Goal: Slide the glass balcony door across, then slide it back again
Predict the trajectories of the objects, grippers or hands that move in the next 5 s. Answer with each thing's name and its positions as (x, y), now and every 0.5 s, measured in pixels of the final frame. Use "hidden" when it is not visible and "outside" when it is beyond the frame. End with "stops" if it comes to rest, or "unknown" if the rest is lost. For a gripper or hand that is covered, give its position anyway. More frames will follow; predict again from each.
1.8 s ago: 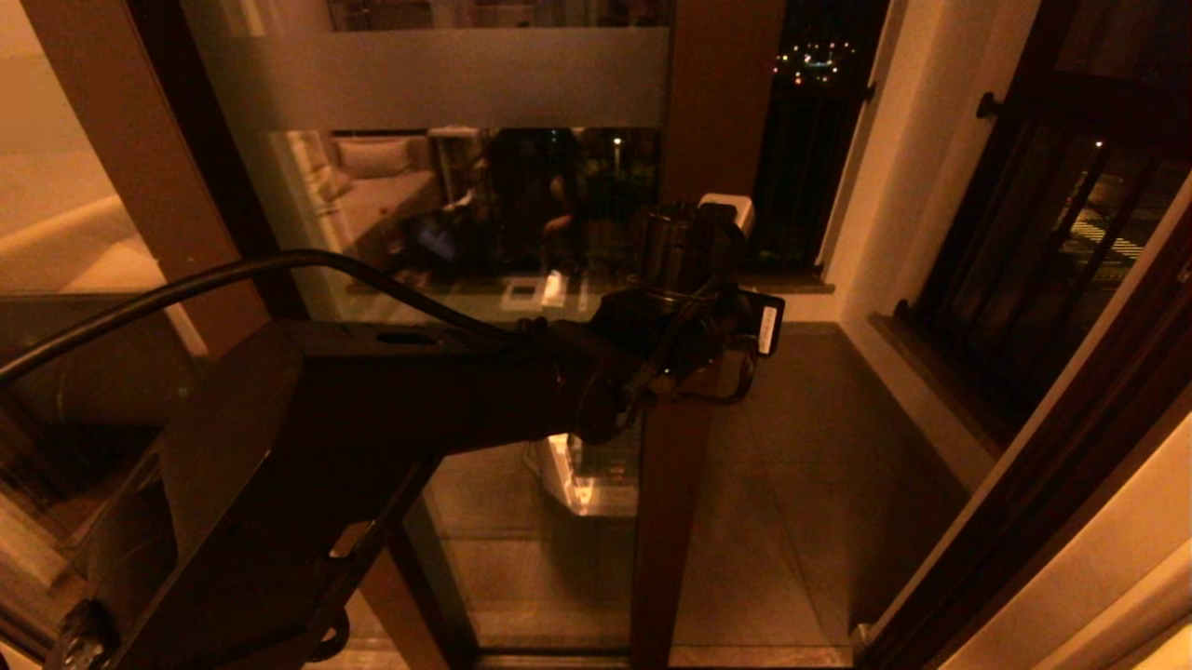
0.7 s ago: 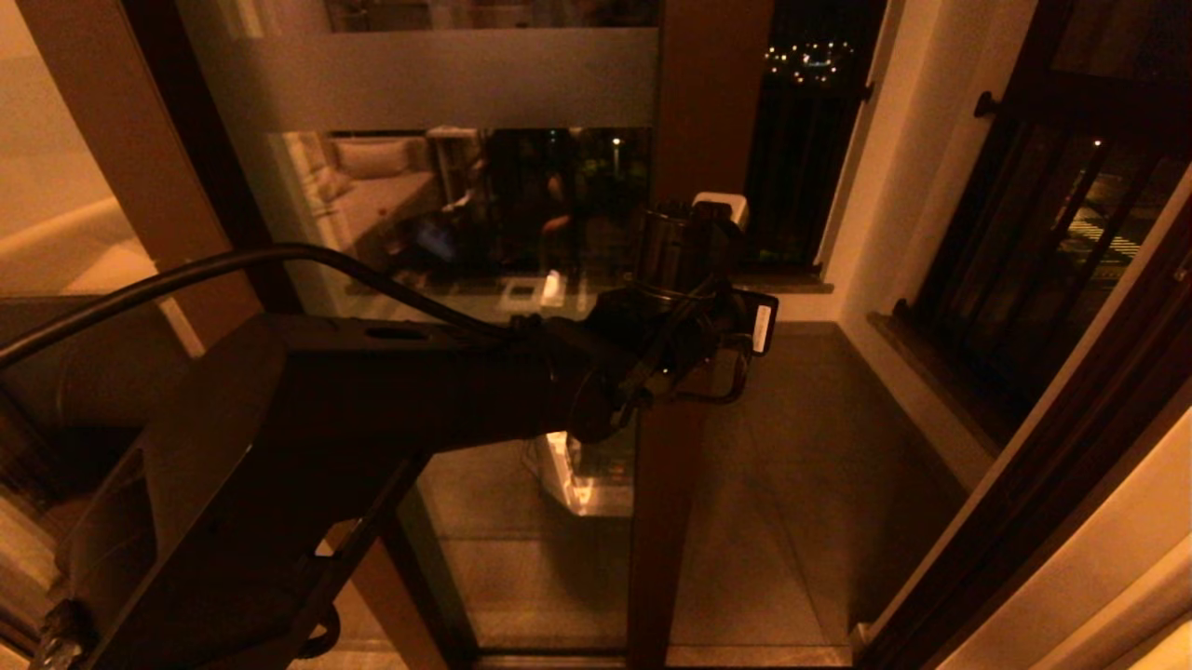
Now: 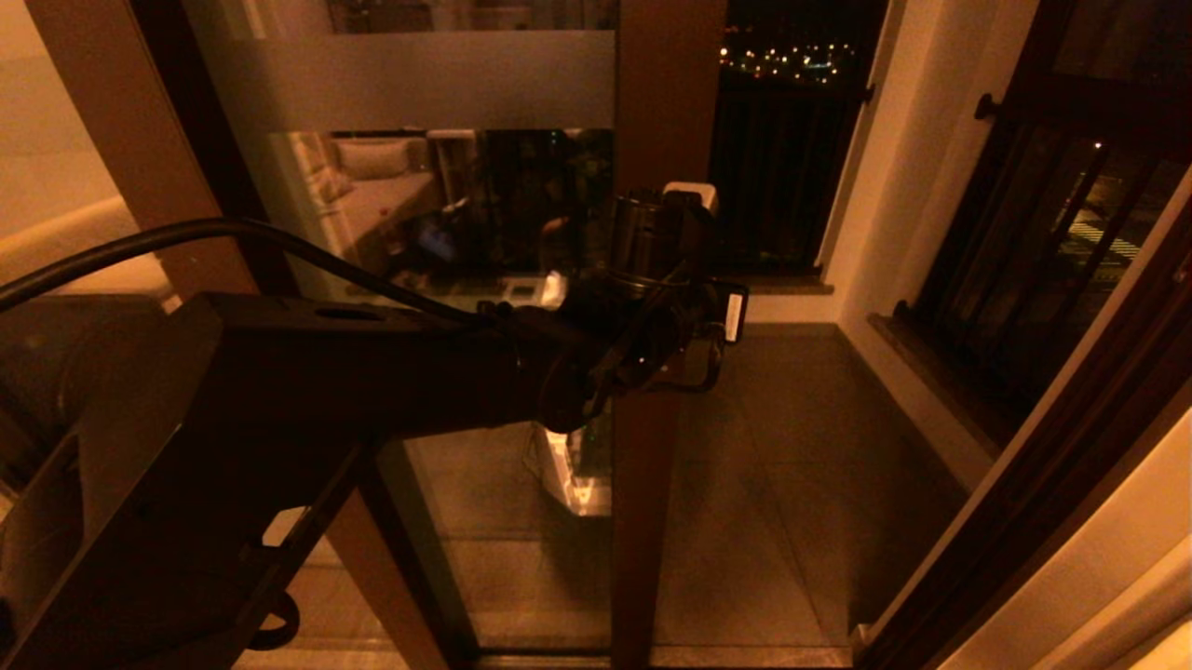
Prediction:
sliding glass door: (475, 307) (455, 307) (443, 309) (426, 309) (400, 310) (374, 311) (357, 311) (335, 312) (312, 314) (291, 316) (280, 316)
robot's left gripper: (676, 272) (650, 272) (624, 268) (599, 272) (574, 268) (550, 265) (519, 262) (483, 270) (461, 284) (455, 286) (385, 293)

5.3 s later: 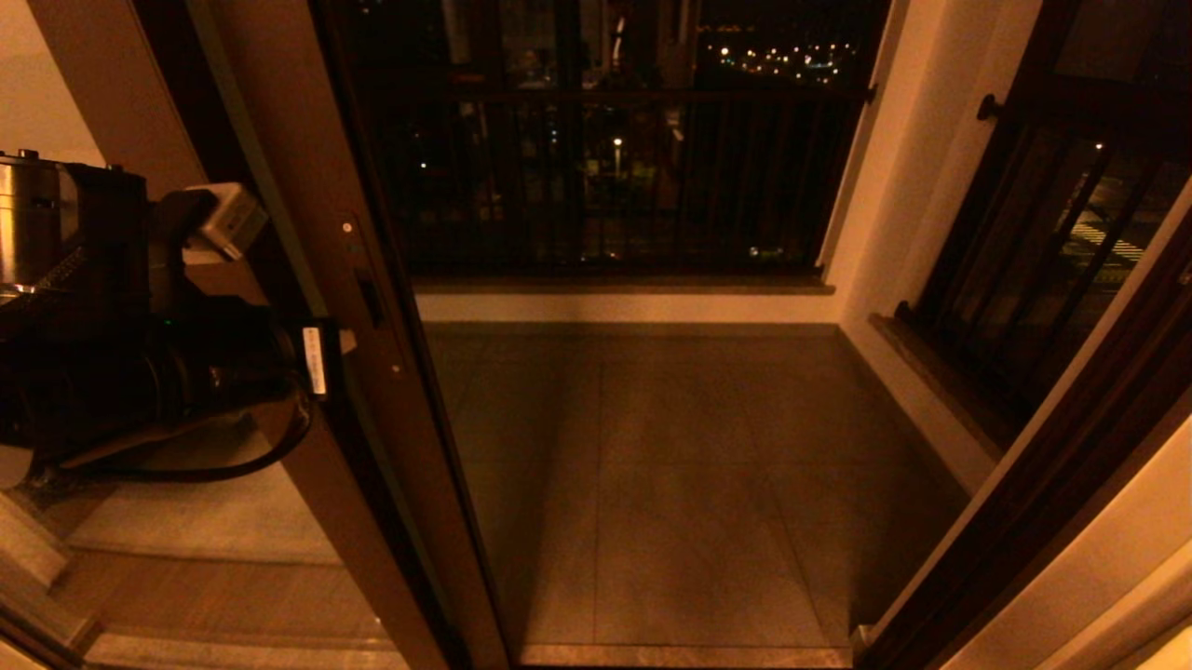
robot's left gripper: (338, 334) (352, 322) (385, 311) (410, 302) (395, 301) (401, 297) (409, 297) (414, 292) (423, 293) (438, 294) (451, 294)

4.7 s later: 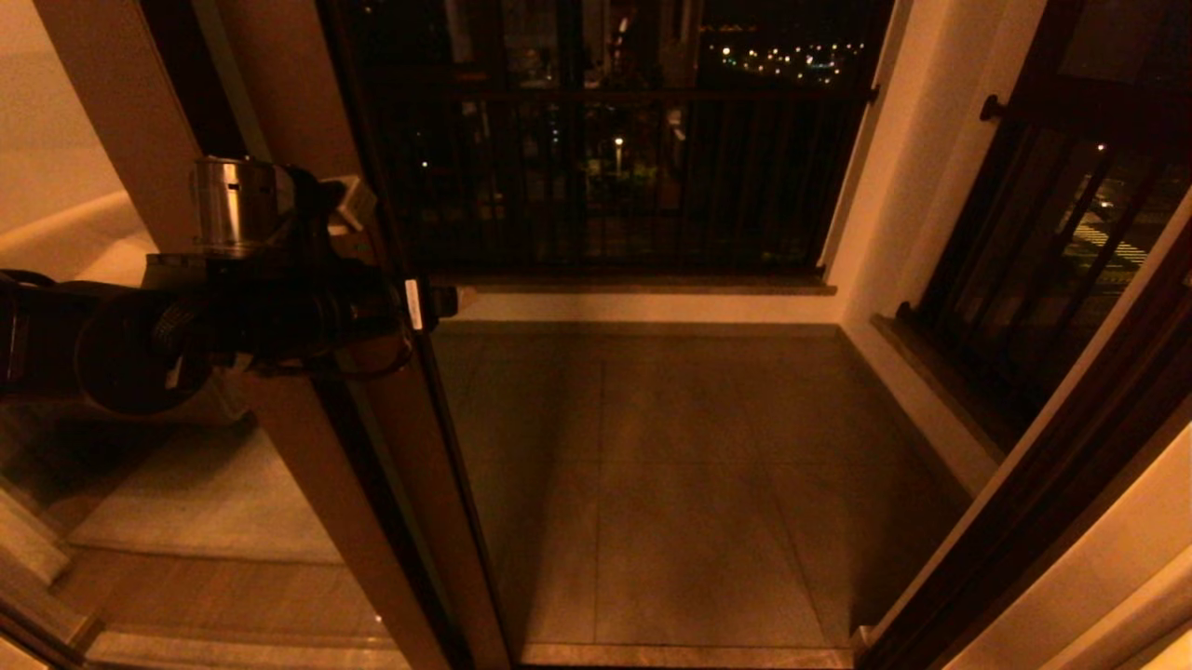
sliding glass door: (283, 316) (292, 316) (301, 315) (306, 314) (320, 313) (342, 312) (360, 311) stops
robot's left gripper: (442, 293) (453, 294) (463, 294) (478, 294) (501, 300) (527, 309) (544, 310) (521, 298) (526, 309) (518, 297) (526, 299)

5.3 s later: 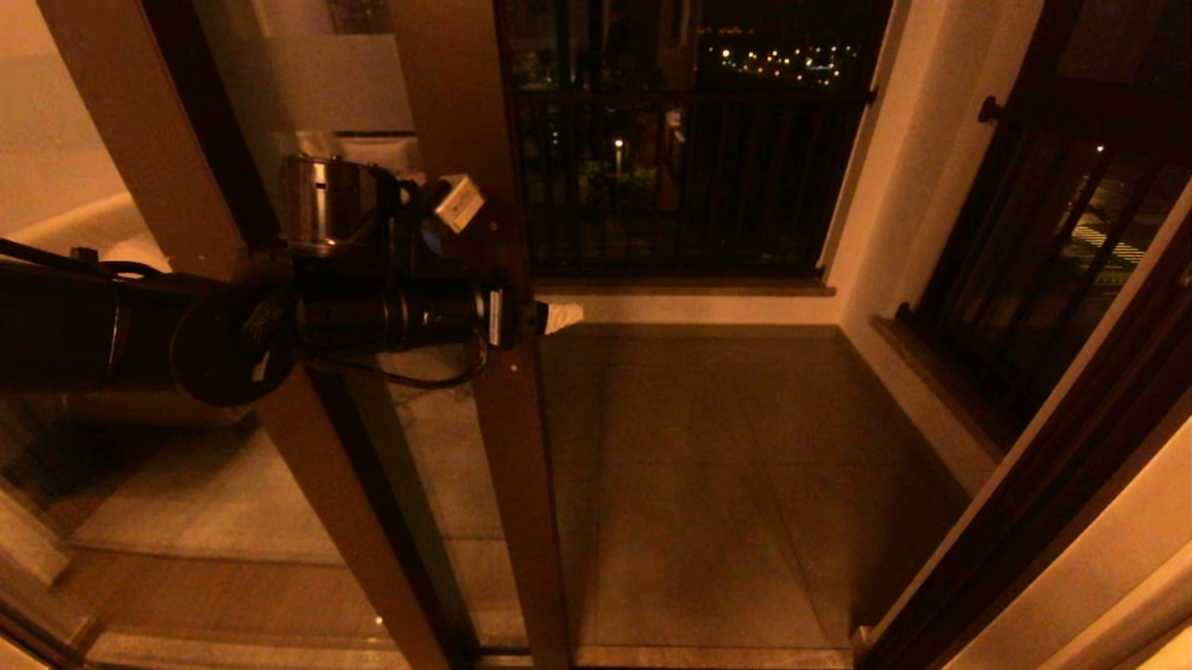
sliding glass door: (365, 311) (379, 311) (394, 310) (410, 309) (424, 309) stops
robot's left gripper: (539, 303) (561, 304) (582, 307) (607, 304) (639, 309) (646, 310) (637, 308) (632, 309) (635, 309) (643, 314) (602, 308)

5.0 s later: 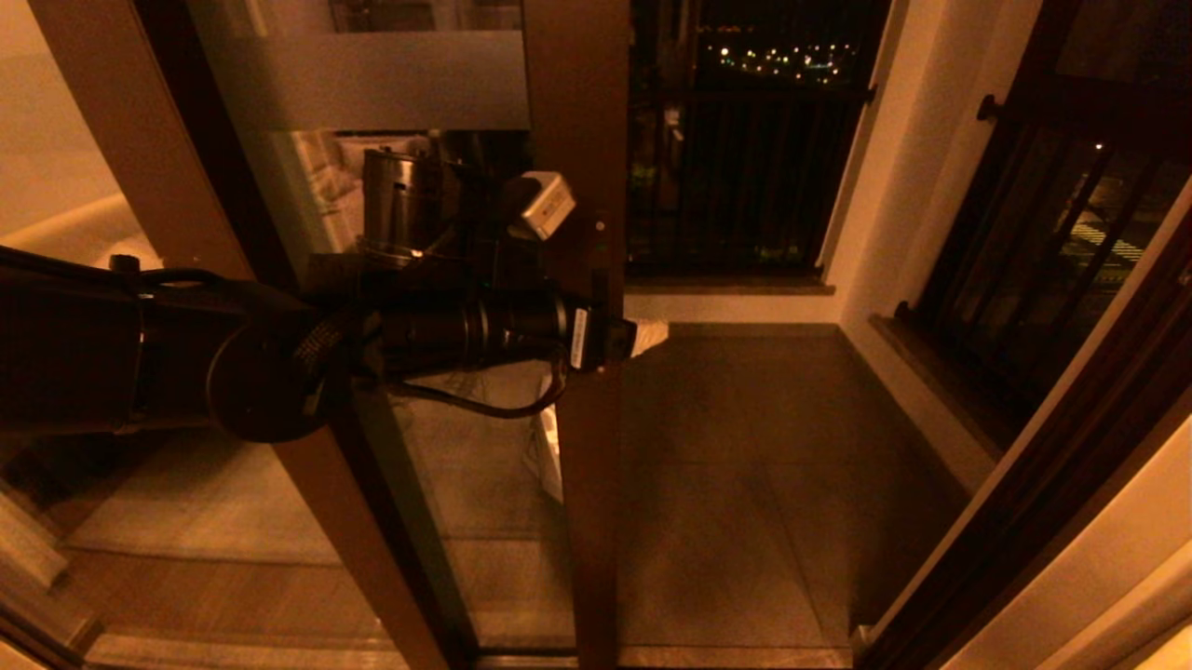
sliding glass door: (428, 309) (428, 309) (428, 309) (429, 309) (431, 309) (438, 309) (451, 309) (468, 308) (482, 307) stops
robot's left gripper: (602, 308) (606, 304) (620, 305) (628, 310) (638, 312) (651, 313) (669, 314) (701, 312) (690, 323) (574, 320) (58, 319)

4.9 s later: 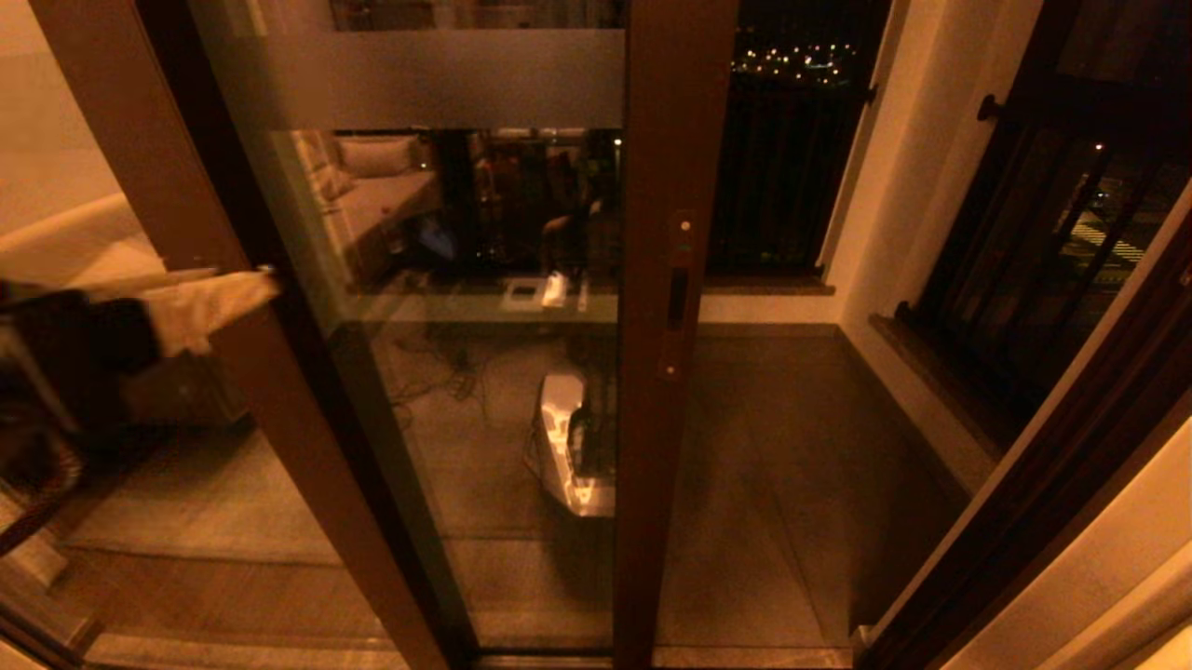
robot's left gripper: (216, 287) outside outside outside stops
robot's right gripper: outside outside outside outside outside outside outside (1190, 333) (880, 316) (803, 322) (722, 338)

